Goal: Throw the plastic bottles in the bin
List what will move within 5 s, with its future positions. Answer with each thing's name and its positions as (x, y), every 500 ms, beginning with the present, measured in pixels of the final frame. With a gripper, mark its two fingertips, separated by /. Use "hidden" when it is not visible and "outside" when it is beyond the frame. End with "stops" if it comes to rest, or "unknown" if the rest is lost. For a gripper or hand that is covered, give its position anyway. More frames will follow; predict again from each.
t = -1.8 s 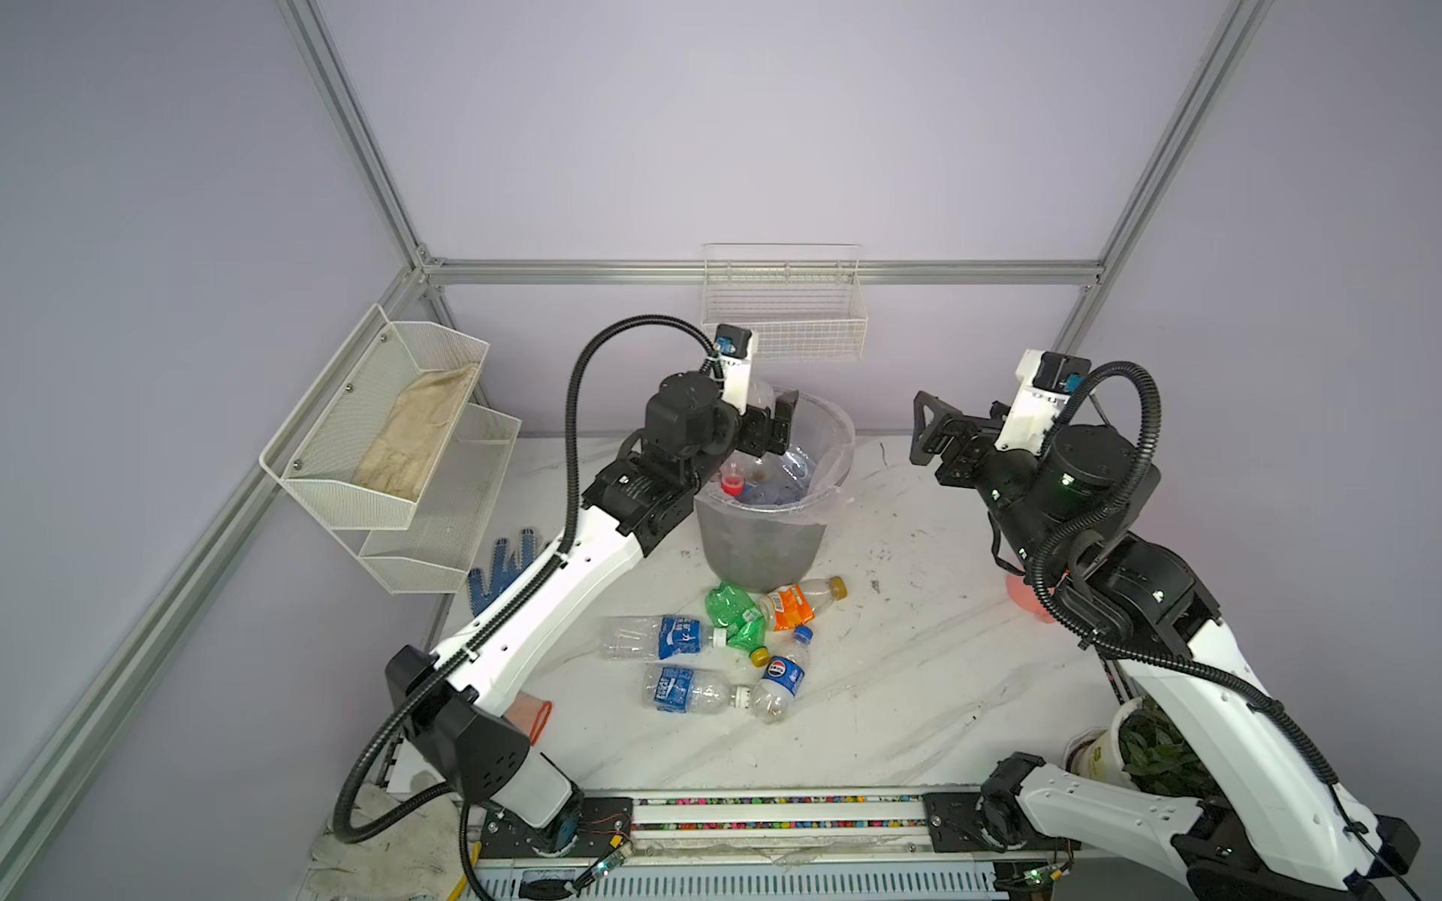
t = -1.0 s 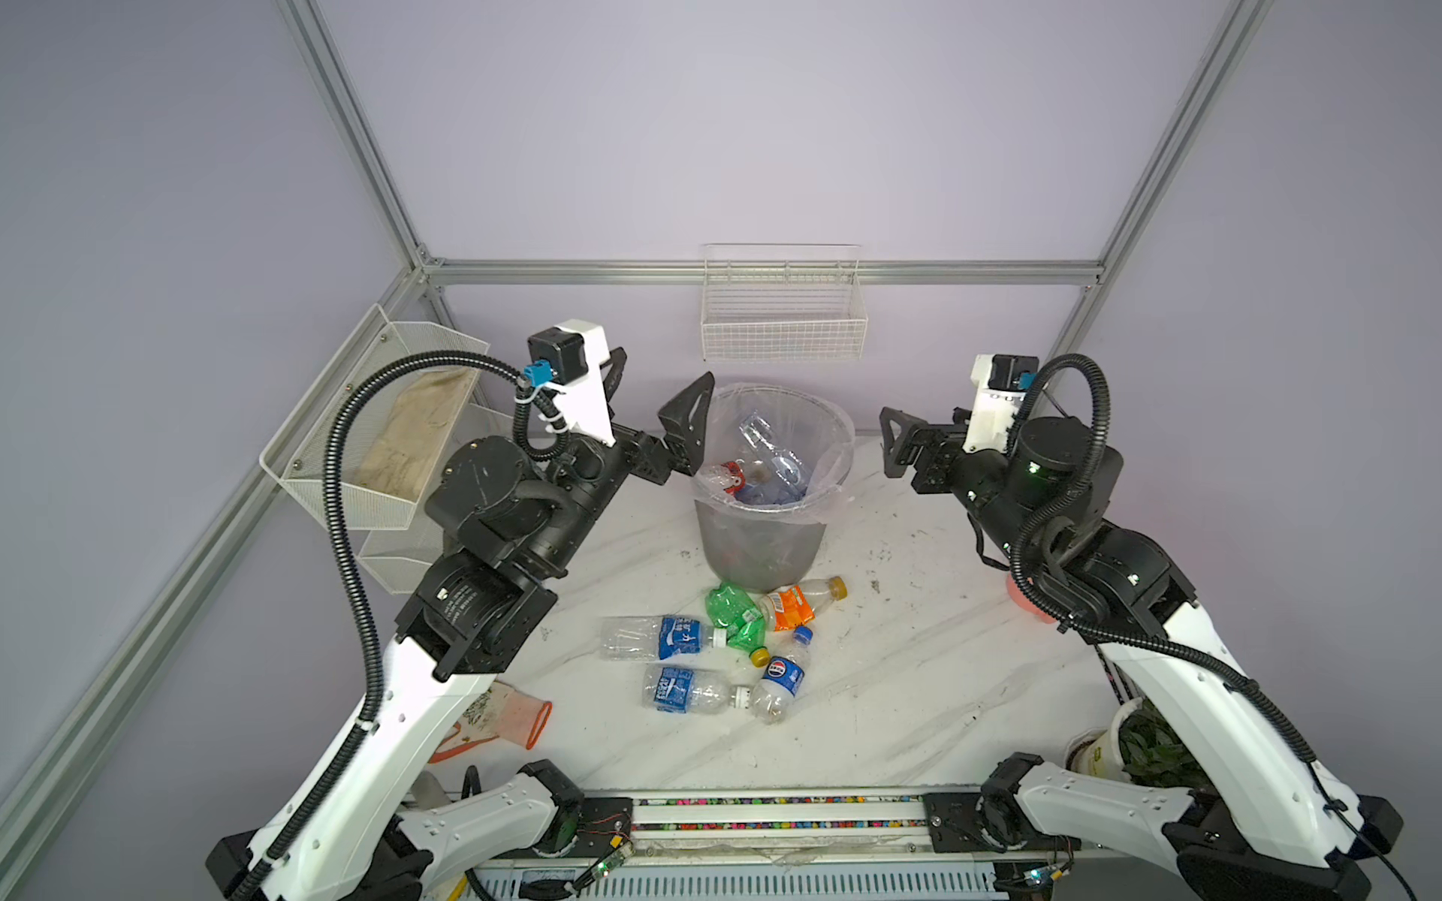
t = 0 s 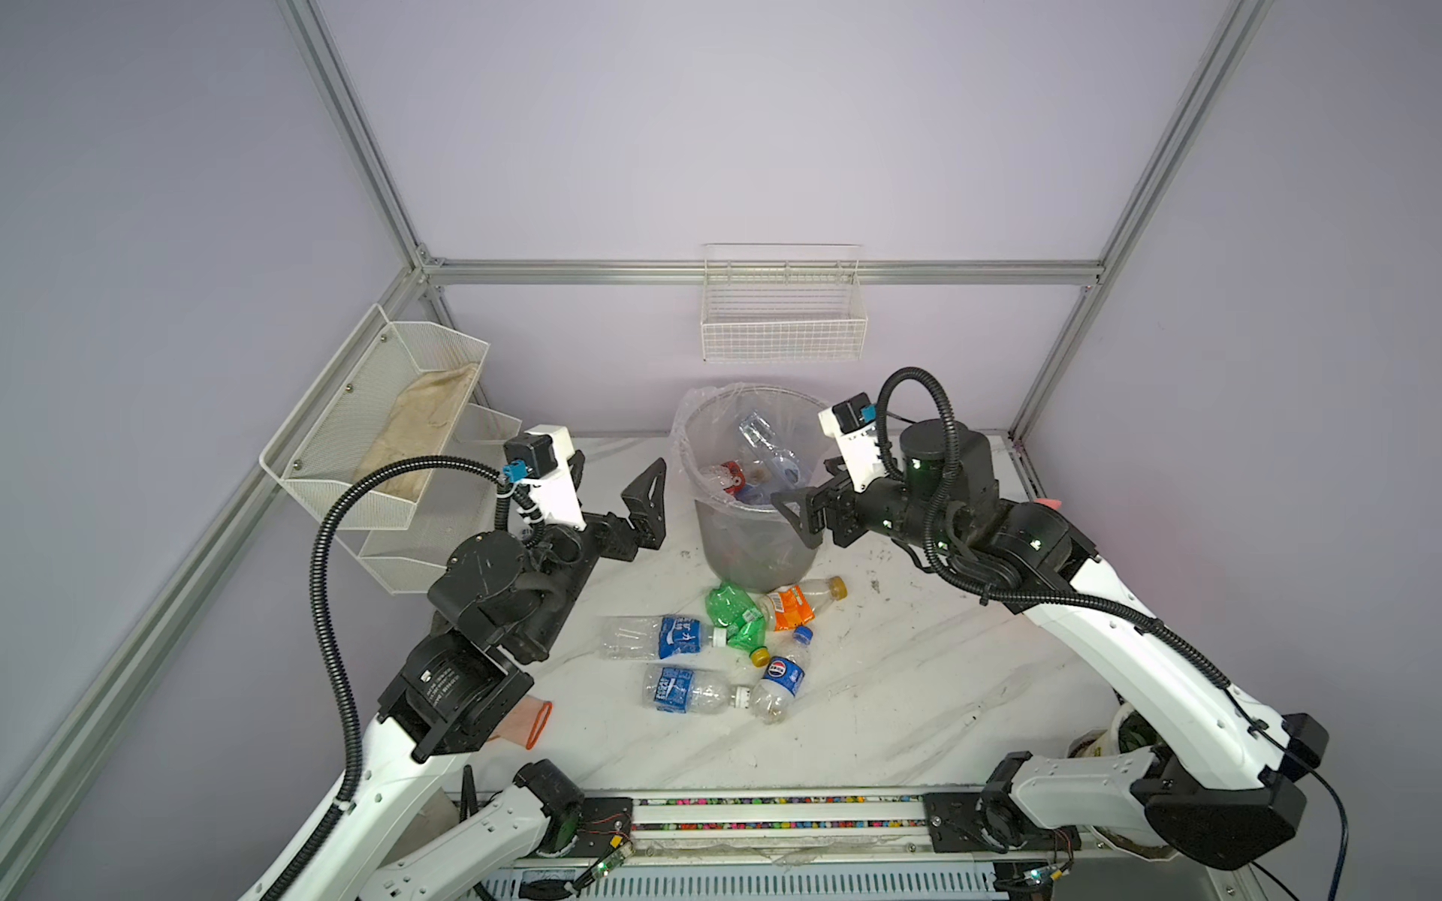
Pepsi bottle with blue cap: (782, 676) (782, 676) (782, 676) (782, 676) (782, 676) (784, 677) (790, 681) (820, 690) (854, 699) (890, 706) (928, 714)
robot's left gripper: (586, 453)/(662, 461) (539, 477)/(606, 457) (538, 517)/(580, 481) (541, 523)/(578, 486) (541, 528)/(578, 491) stops
robot's right gripper: (771, 500)/(821, 468) (726, 562)/(767, 511) (699, 629)/(730, 577) (683, 687)/(708, 637) (681, 709)/(702, 662) (686, 712)/(705, 669) (687, 705)/(699, 677) (686, 707)/(700, 673) stops

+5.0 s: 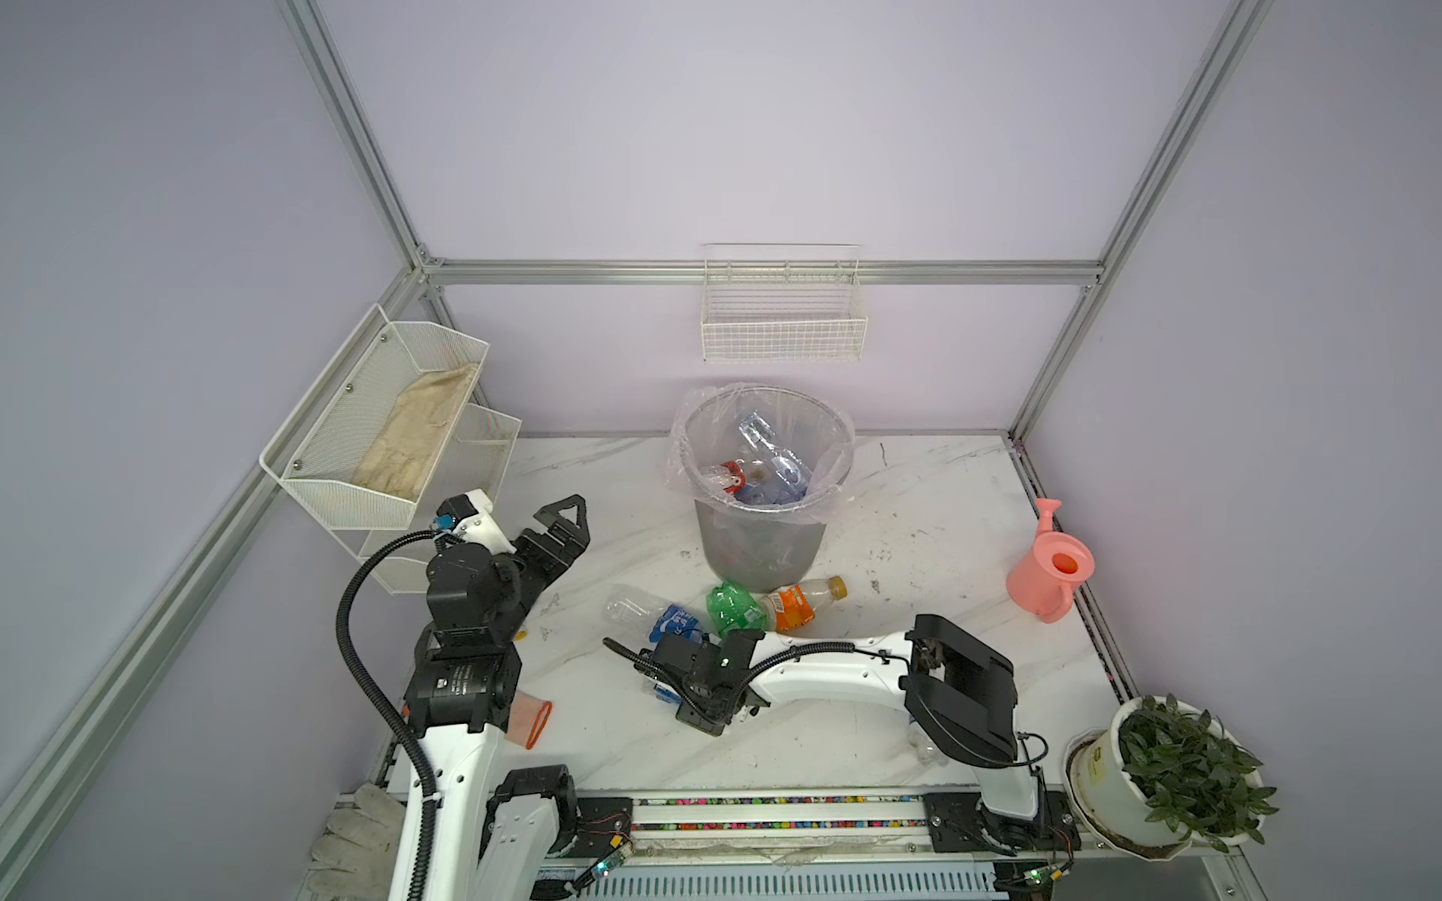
clear bottle with blue label: (685, 696) (667, 649) (676, 624) (686, 602) (685, 587) (697, 530) (726, 454) (741, 384) (750, 364) (748, 471) (748, 471)
Pepsi bottle with blue cap: (928, 714) (969, 719) (1007, 716) (1030, 714) (1036, 714) (1039, 714) (1039, 714) hidden hidden (1039, 714) (1039, 714)
robot's left gripper: (543, 535)/(580, 499) (544, 535)/(580, 499) (545, 534)/(582, 500) (547, 535)/(583, 500) (546, 534)/(583, 500) (547, 534)/(583, 500) (557, 530)/(595, 501) (590, 525)/(631, 509) (605, 523)/(650, 514) (637, 533)/(686, 531) (762, 549)/(817, 576)
robot's right gripper: (694, 716)/(707, 681) (672, 669)/(690, 633) (683, 644)/(703, 611) (690, 624)/(711, 592) (692, 620)/(714, 588) (684, 558)/(711, 524) (705, 486)/(740, 452) (733, 420)/(777, 390) (718, 385)/(777, 362) (778, 362)/(850, 341) (847, 386)/(915, 365)

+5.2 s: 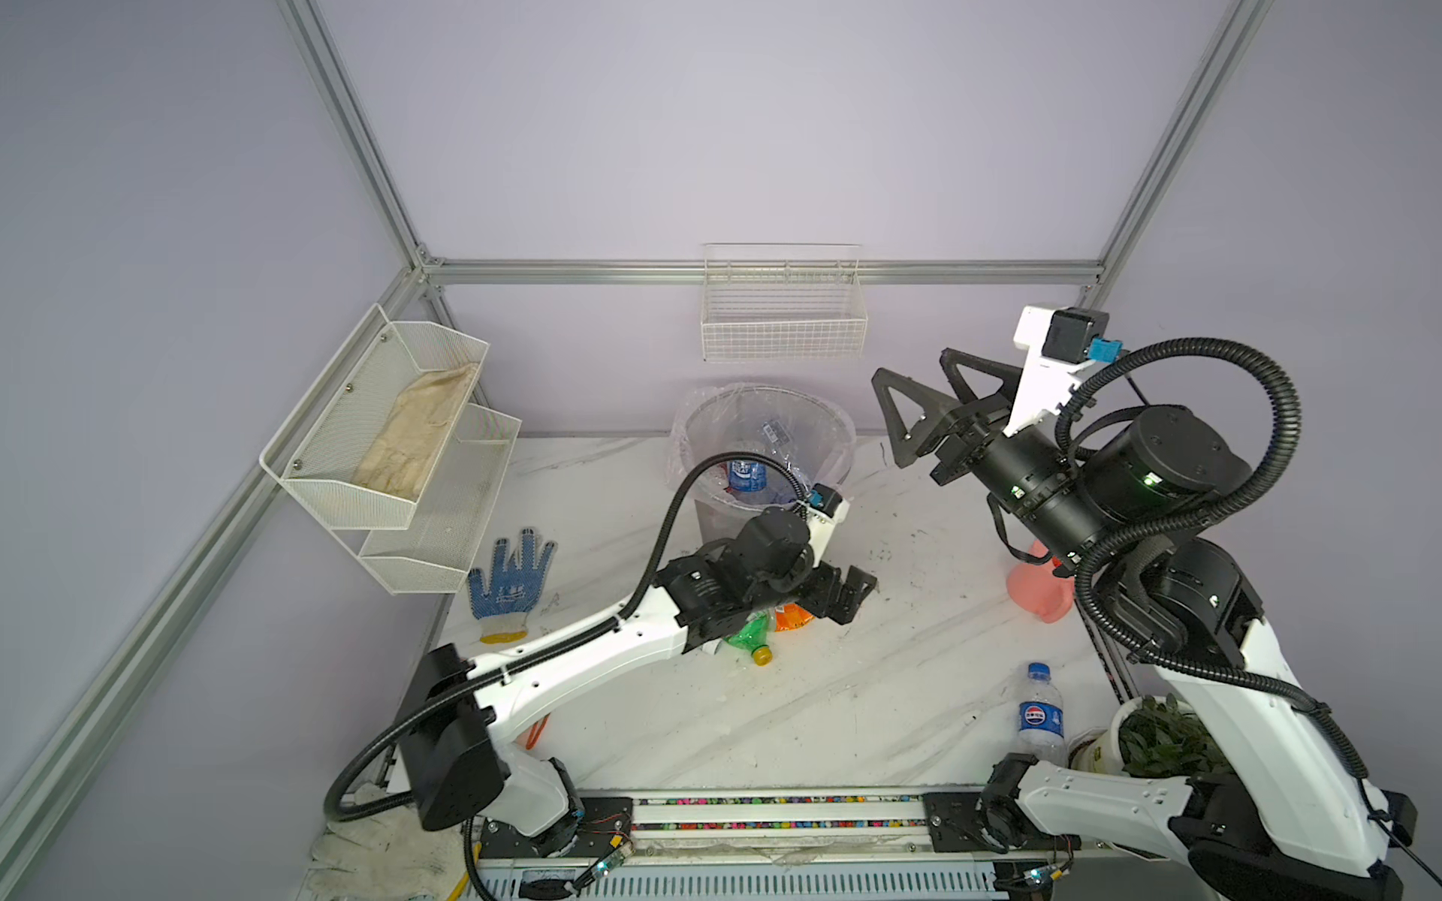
Pepsi bottle with blue cap: (1039, 714) (1039, 714) (1039, 714) (1039, 714) (1039, 714) (1039, 714) (999, 705) (947, 705) (912, 722) stops
robot's left gripper: (820, 552)/(874, 582) (952, 609)/(1002, 645) (980, 666)/(1030, 707) (892, 627)/(945, 663) (849, 622)/(902, 657) (843, 623)/(895, 657) (833, 620)/(885, 652) (808, 612)/(862, 636) (811, 651)/(866, 677) (824, 702)/(876, 744) (845, 712)/(896, 752)
robot's right gripper: (874, 376)/(935, 357) (887, 373)/(934, 372) (964, 428)/(1016, 476) (954, 502)/(1006, 549) (1024, 597)/(1054, 650) (1049, 654)/(1070, 707) (1023, 667)/(1044, 714) (947, 647)/(972, 690) (922, 609)/(948, 652) (922, 587)/(950, 633) (926, 614)/(957, 658)

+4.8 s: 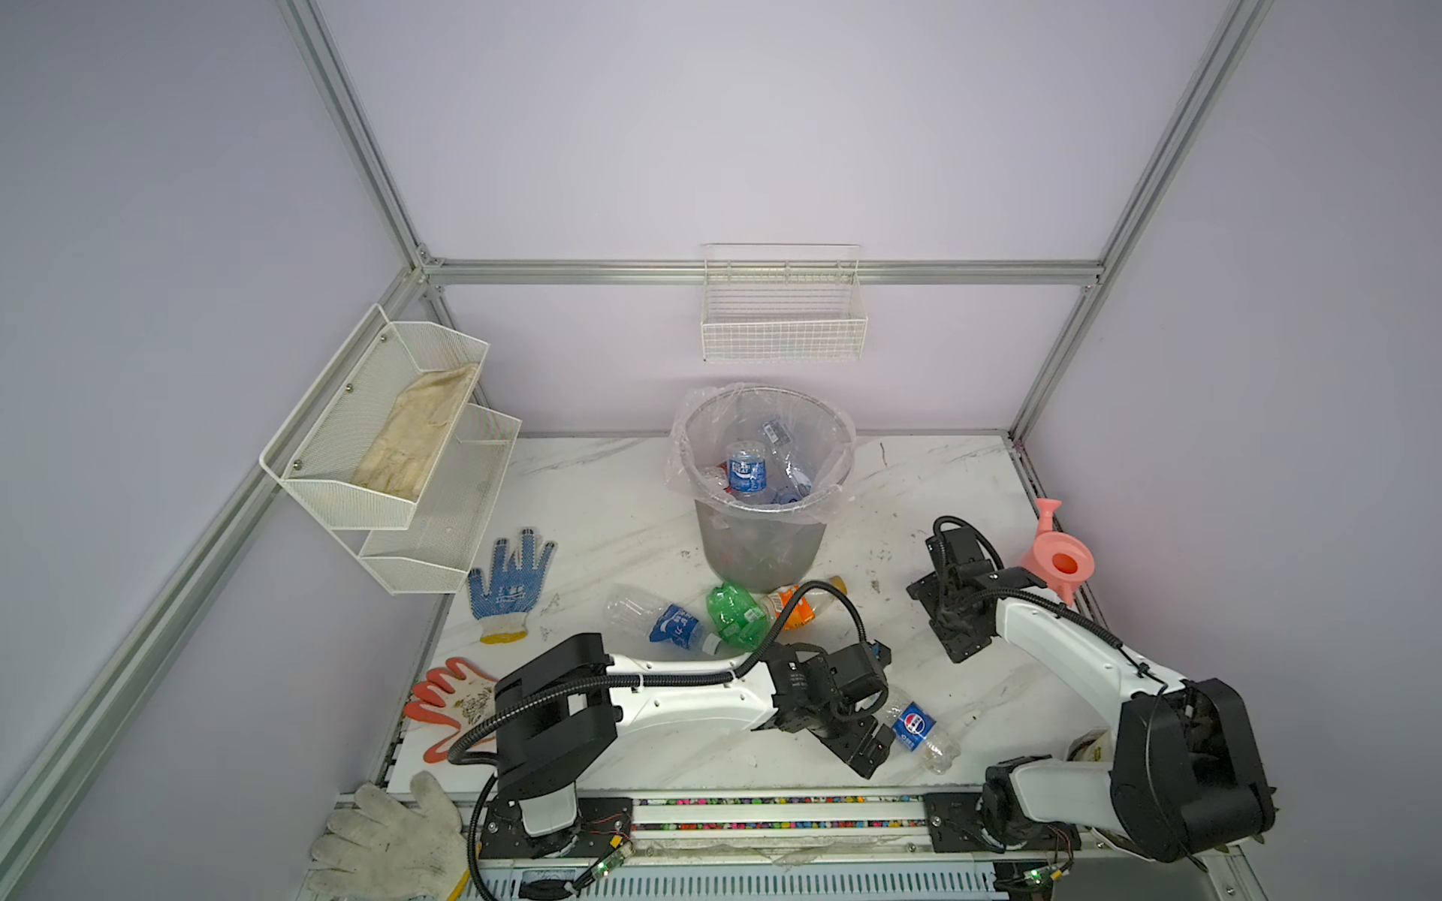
Pepsi bottle with blue cap: (912, 725) (922, 716) (904, 712) (886, 707) (869, 704) (874, 701) (874, 701) (874, 701) (871, 701) stops
robot's left gripper: (833, 714)/(885, 756) (845, 706)/(894, 738) (842, 699)/(884, 723) (832, 693)/(873, 715) (805, 632)/(846, 645) (814, 639)/(859, 651) (803, 688)/(854, 700) (817, 683)/(870, 692) (838, 683)/(892, 692) (850, 688)/(886, 696) (847, 678)/(878, 686)
robot's right gripper: (922, 597)/(951, 642) (931, 640)/(963, 684) (891, 669)/(926, 709) (879, 667)/(912, 707) (855, 648)/(880, 690) (880, 611)/(901, 660) (946, 587)/(963, 639) (947, 595)/(965, 647) (955, 601)/(972, 654) (975, 589)/(989, 644) (979, 597)/(994, 652)

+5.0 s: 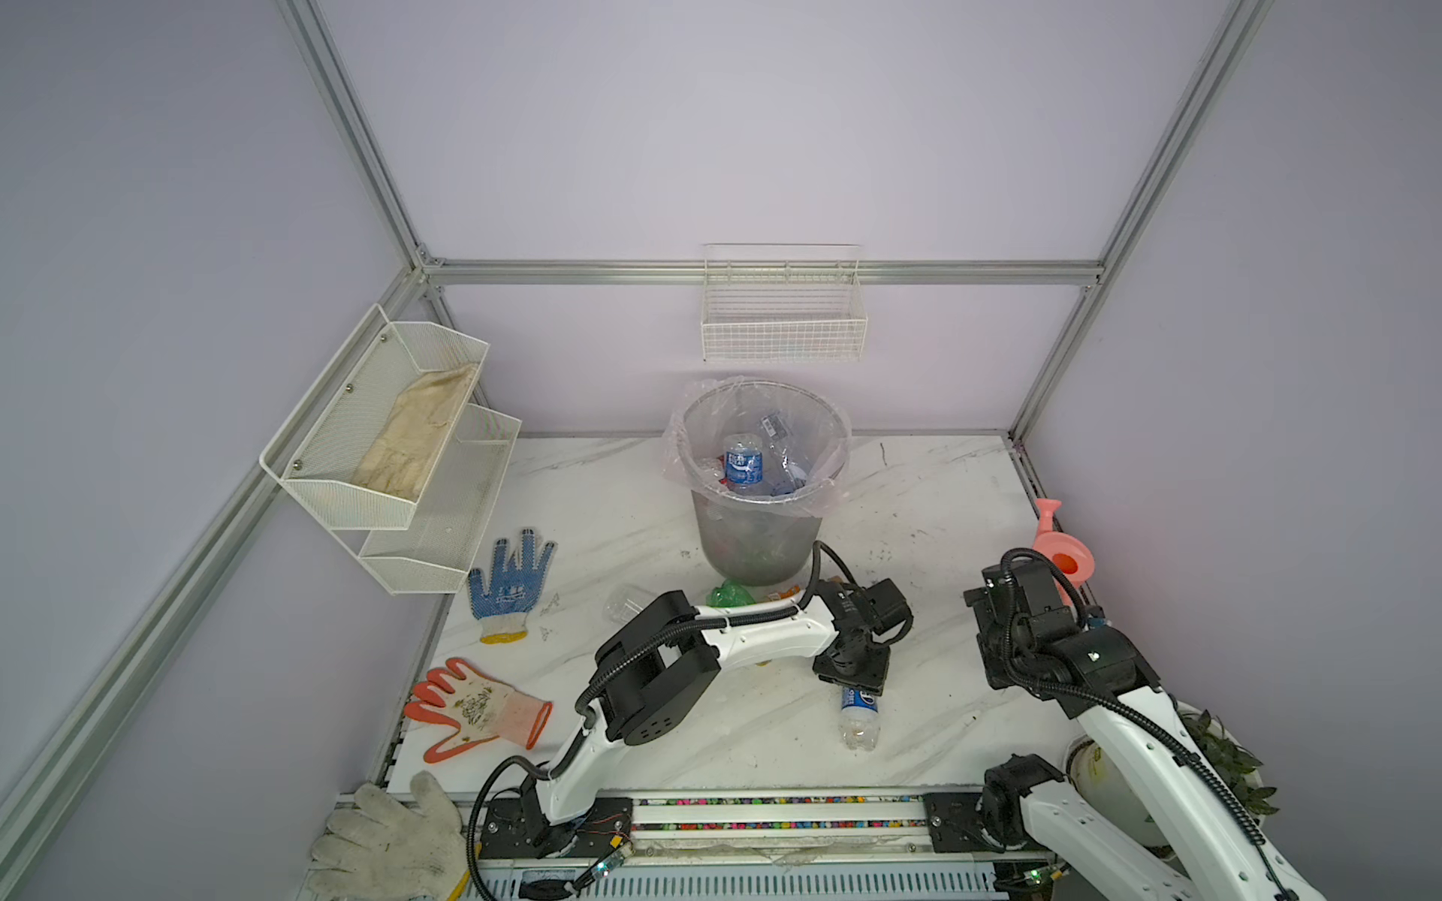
Pepsi bottle with blue cap: (861, 698) (861, 653) (873, 469) (772, 328) (778, 398) (777, 461) (774, 473) stops
robot's left gripper: (847, 678)/(878, 686) (850, 637)/(881, 647) (877, 451)/(913, 471) (727, 274)/(775, 288) (763, 340)/(800, 353) (716, 341)/(789, 363) (661, 405)/(736, 423) (618, 475)/(688, 477) (598, 498)/(666, 494) (590, 506)/(658, 501) (583, 512)/(652, 506)
robot's right gripper: (979, 597)/(994, 652) (986, 594)/(1004, 649) (986, 582)/(1008, 636) (972, 573)/(997, 624) (968, 573)/(993, 623) (957, 565)/(990, 619) (895, 562)/(931, 602) (825, 588)/(855, 624) (805, 601)/(832, 637) (788, 592)/(807, 625) (799, 609)/(804, 621)

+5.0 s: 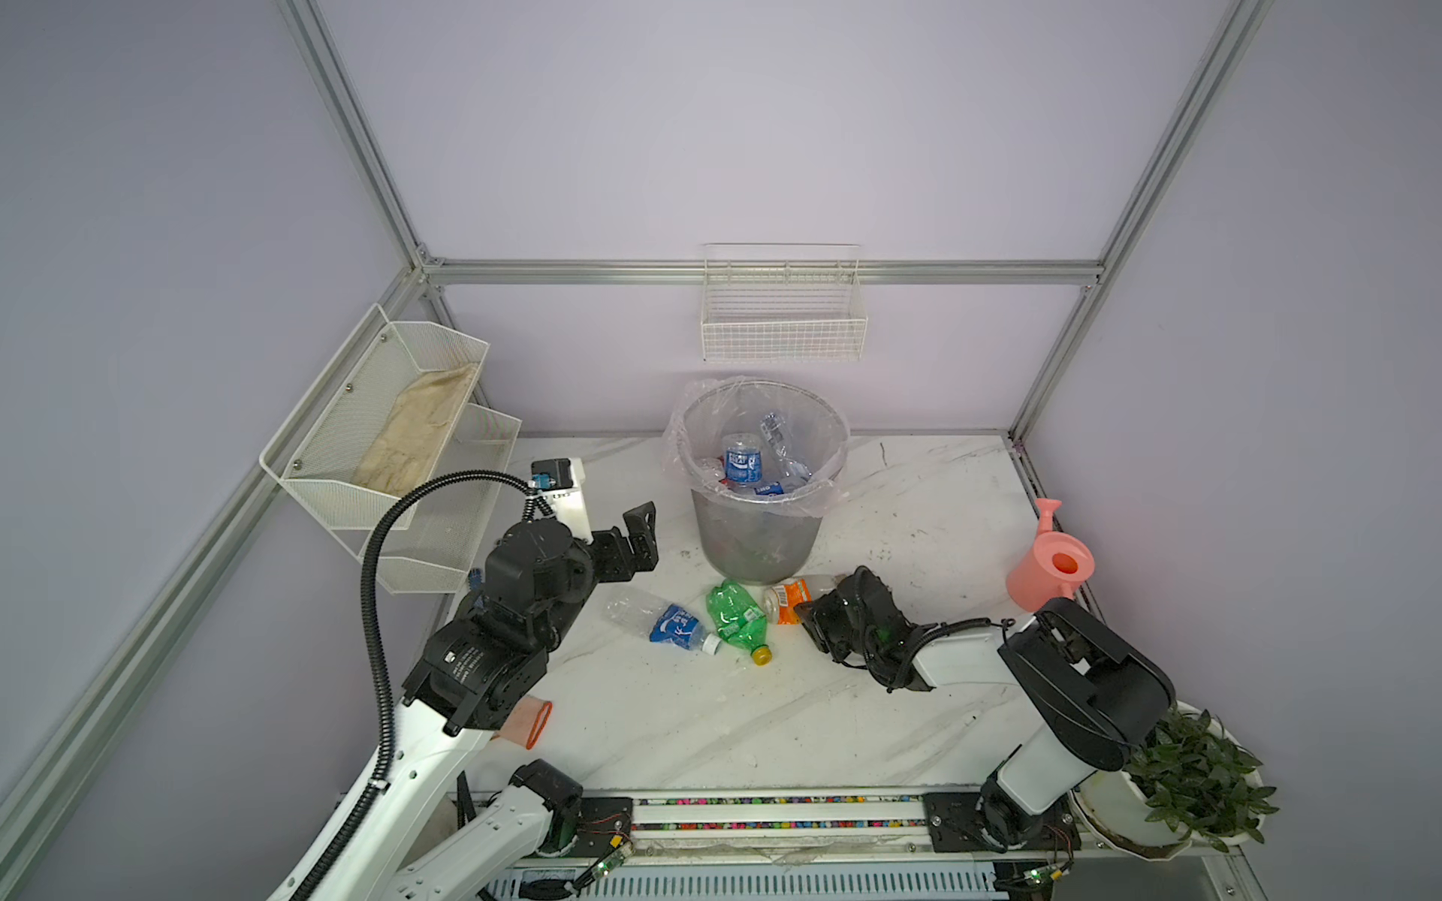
bottle with orange label: (802, 597) (818, 597) (849, 574) (847, 574) (843, 572) (845, 577) (866, 545) (887, 514) (908, 482) (955, 377) (970, 290)
robot's left gripper: (583, 512)/(652, 506) (579, 514)/(648, 509) (580, 518)/(648, 512) (581, 519)/(648, 513) (579, 524)/(647, 518) (577, 524)/(645, 519) (569, 526)/(638, 519) (565, 529)/(634, 522) (587, 551)/(651, 543) (610, 574)/(667, 559) (615, 586)/(666, 567)
robot's right gripper: (799, 609)/(804, 621) (820, 611)/(825, 620) (855, 592)/(856, 593) (863, 566)/(876, 586) (850, 561)/(882, 599) (828, 556)/(855, 592) (829, 560)/(838, 574) (849, 575)/(855, 585) (897, 493)/(906, 502) (942, 400)/(952, 405) (956, 307)/(967, 309)

